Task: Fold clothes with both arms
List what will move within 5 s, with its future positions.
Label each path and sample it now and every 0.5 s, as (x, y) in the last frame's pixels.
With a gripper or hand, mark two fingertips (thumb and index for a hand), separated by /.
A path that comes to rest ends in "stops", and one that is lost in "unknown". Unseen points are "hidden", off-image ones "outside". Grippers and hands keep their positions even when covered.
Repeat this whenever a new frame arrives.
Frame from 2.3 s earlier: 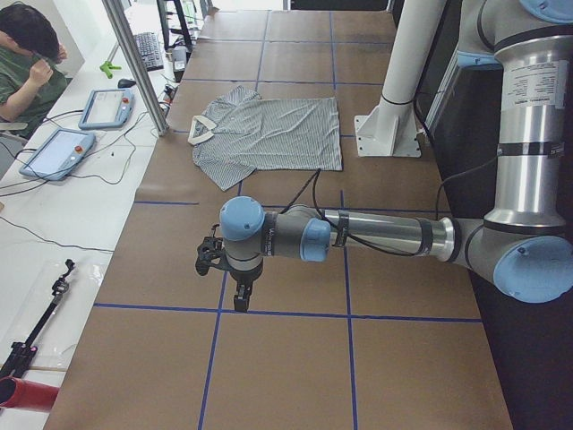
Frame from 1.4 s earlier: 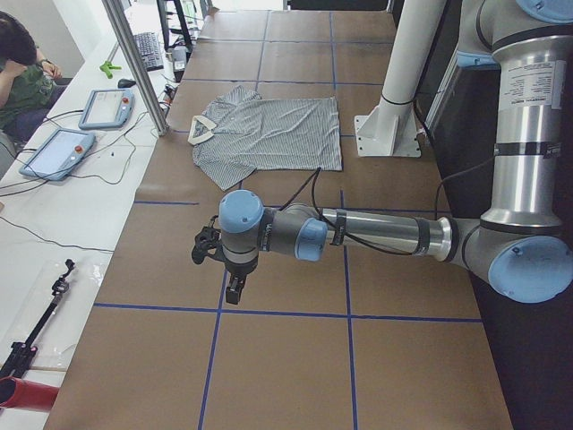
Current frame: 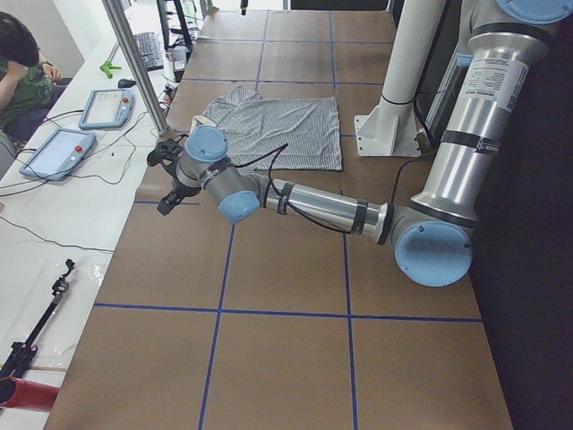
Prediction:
hand on the left: (15, 63)/(23, 62) (15, 62)/(23, 61) (15, 61)/(23, 60) (15, 61)/(23, 61) (16, 62)/(24, 62) (16, 63)/(24, 62) (13, 62)/(20, 60) (8, 62)/(12, 57) (5, 62)/(6, 56) (7, 63)/(12, 59) (9, 64)/(16, 62)
robot's right gripper: (244, 19)/(243, 13) (233, 50)/(233, 43) (233, 75)/(234, 68) (236, 85)/(237, 79) (237, 90)/(237, 85) (236, 93)/(236, 87) (237, 92)/(238, 87) (237, 91)/(238, 87) (236, 89)/(236, 89) (235, 90)/(235, 90) (231, 106)/(231, 106)

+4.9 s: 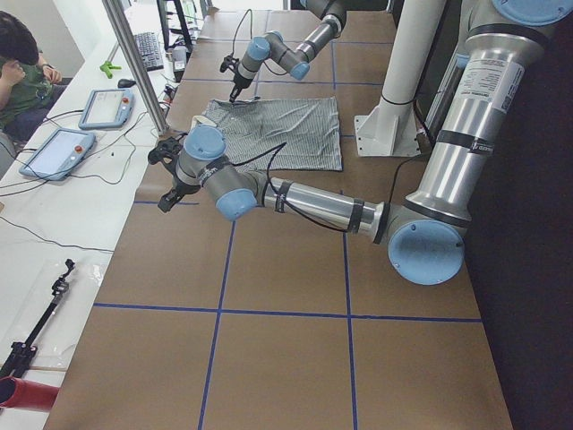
hand on the left: (9, 64)/(16, 62) (9, 64)/(15, 62) (8, 64)/(14, 62) (13, 70)/(19, 68) (20, 78)/(28, 77) (35, 97)/(42, 99) (41, 105)/(49, 109) (40, 104)/(48, 108) (39, 102)/(47, 107) (21, 80)/(29, 81) (17, 76)/(26, 76)
hand on the right: (48, 72)/(56, 81) (48, 72)/(55, 81) (48, 72)/(55, 81) (47, 72)/(55, 80) (47, 72)/(55, 79) (41, 67)/(48, 73) (37, 63)/(45, 69) (35, 61)/(42, 67) (34, 59)/(40, 65) (52, 69)/(60, 74) (56, 72)/(64, 78)
robot's left gripper: (168, 208)/(190, 189) (168, 209)/(190, 190) (170, 205)/(192, 187) (193, 190)/(211, 172) (213, 179)/(219, 163) (220, 184)/(223, 172) (218, 190)/(220, 180) (221, 191)/(223, 181) (222, 189)/(224, 181) (222, 177)/(222, 177) (223, 154)/(223, 153)
robot's right gripper: (232, 102)/(232, 102) (230, 111)/(230, 111) (224, 108)/(227, 101) (216, 81)/(220, 69) (223, 47)/(223, 38) (227, 42)/(227, 34) stops

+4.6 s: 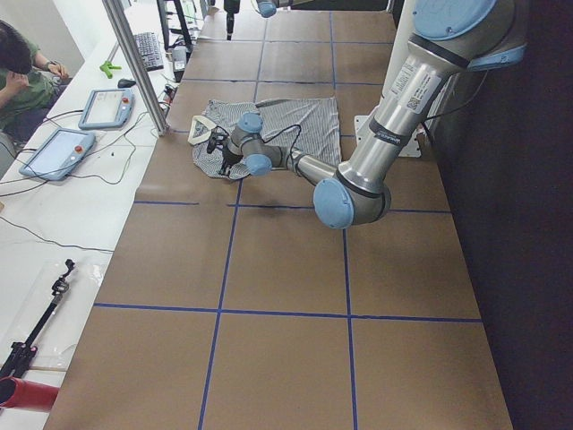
robot's left gripper: (222, 174)/(222, 173) (225, 149)/(225, 149) (232, 137)/(232, 137) (232, 138)/(235, 130) (241, 141)/(247, 125) (275, 146)/(280, 129) (313, 160)/(314, 142) (332, 169)/(331, 158) (336, 172)/(335, 162) stops
robot's right gripper: (229, 42)/(229, 34) (229, 43)/(229, 34) (229, 43)/(229, 34) (234, 47)/(233, 39) (257, 64)/(260, 58) (301, 81)/(305, 75) (323, 92)/(326, 86) stops

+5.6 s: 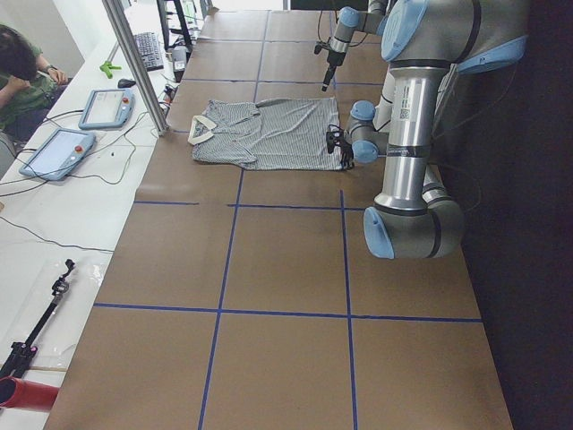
hand on the left: (17, 78)/(25, 77) (17, 77)/(25, 77) (16, 76)/(25, 77) (16, 77)/(25, 77) (17, 79)/(25, 78) (15, 81)/(22, 79) (15, 82)/(22, 79) (23, 86)/(28, 81) (33, 93)/(37, 92) (42, 103)/(48, 109) (42, 104)/(48, 110)
hand on the right: (55, 75)/(63, 82) (55, 75)/(63, 82) (55, 75)/(63, 82) (55, 75)/(63, 82) (55, 75)/(63, 82) (53, 76)/(61, 83) (53, 76)/(61, 83) (52, 74)/(60, 81) (46, 71)/(53, 77) (36, 67)/(42, 72) (33, 62)/(39, 68)
robot's left gripper: (344, 171)/(343, 164) (341, 170)/(340, 163) (339, 171)/(339, 164) (340, 170)/(339, 165) (338, 167)/(338, 167) (335, 166)/(335, 165) (331, 164)/(331, 164) stops
robot's right gripper: (324, 92)/(327, 87) (324, 92)/(327, 87) (324, 92)/(327, 87) (324, 92)/(327, 87) (323, 92)/(326, 86) (321, 94)/(324, 87) (323, 98)/(325, 92) (328, 101)/(330, 96) (332, 102)/(334, 98) stops

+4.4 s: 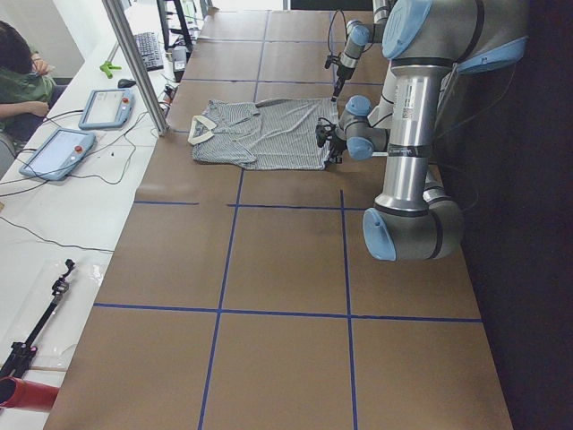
hand on the left: (42, 103)/(48, 109) (42, 104)/(48, 110) (43, 104)/(49, 110) (43, 105)/(50, 110) (44, 103)/(50, 108) (43, 99)/(50, 103) (42, 94)/(49, 99) (40, 93)/(47, 98) (36, 93)/(43, 98) stops
hand on the right: (36, 67)/(42, 73) (33, 63)/(40, 69) (35, 59)/(40, 61) (38, 55)/(42, 50) (39, 61)/(42, 57) (36, 75)/(40, 76) (34, 89)/(37, 96) (30, 97)/(34, 105) (26, 102)/(30, 110) (22, 107)/(26, 115) (21, 107)/(25, 116)
robot's left gripper: (329, 162)/(329, 162) (329, 162)/(329, 161) (329, 161)/(329, 161) (332, 155)/(332, 155) (351, 121)/(351, 121) (326, 116)/(326, 115) (278, 120)/(278, 120) (243, 134)/(243, 134) (229, 154)/(229, 153) (229, 160)/(230, 158) (231, 163)/(238, 152)
robot's right gripper: (333, 103)/(334, 99) (333, 104)/(334, 100) (333, 102)/(333, 102) (333, 92)/(334, 92) (341, 62)/(341, 62) (327, 54)/(327, 54) (283, 60)/(283, 60) (248, 74)/(248, 74) (238, 88)/(238, 88) (237, 91)/(239, 89) (234, 84)/(239, 74)

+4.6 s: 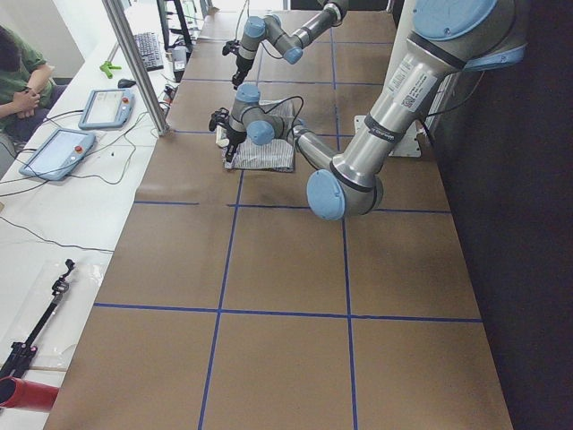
striped polo shirt: (258, 135) (258, 135) (258, 135) (258, 135) (258, 135) (258, 135) (253, 140) (247, 146) (233, 153) (230, 156) (232, 158)
robot's left gripper: (229, 162)/(230, 158) (234, 164)/(242, 150) (267, 169)/(270, 156) (285, 171)/(286, 162) (287, 171)/(287, 162) (287, 168)/(287, 168) (275, 173)/(275, 173) (227, 184)/(228, 184) (185, 183)/(185, 182) (173, 188)/(181, 180) (174, 192)/(187, 177)
robot's right gripper: (237, 91)/(239, 88) (234, 81)/(239, 71) (236, 77)/(240, 67) (235, 76)/(240, 66) (235, 76)/(240, 66) (235, 76)/(240, 66) (235, 76)/(240, 66) (235, 76)/(240, 66) (235, 76)/(240, 66) (233, 80)/(240, 71) (223, 99)/(232, 94)

